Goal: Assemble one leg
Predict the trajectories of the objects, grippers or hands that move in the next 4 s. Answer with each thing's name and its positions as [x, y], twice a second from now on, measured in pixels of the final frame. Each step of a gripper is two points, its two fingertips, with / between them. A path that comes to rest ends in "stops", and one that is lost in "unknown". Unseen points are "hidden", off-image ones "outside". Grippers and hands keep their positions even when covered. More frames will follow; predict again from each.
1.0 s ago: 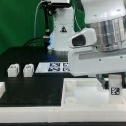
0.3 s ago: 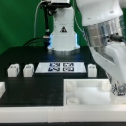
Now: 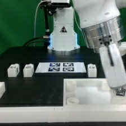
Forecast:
gripper: [119, 84]/[120, 89] [122, 83]/[119, 90] [119, 79]/[122, 92] [112, 81]/outside [111, 86]/outside [115, 85]/[124, 89] [118, 85]/[121, 90] [120, 84]/[119, 91] [120, 74]/[119, 85]

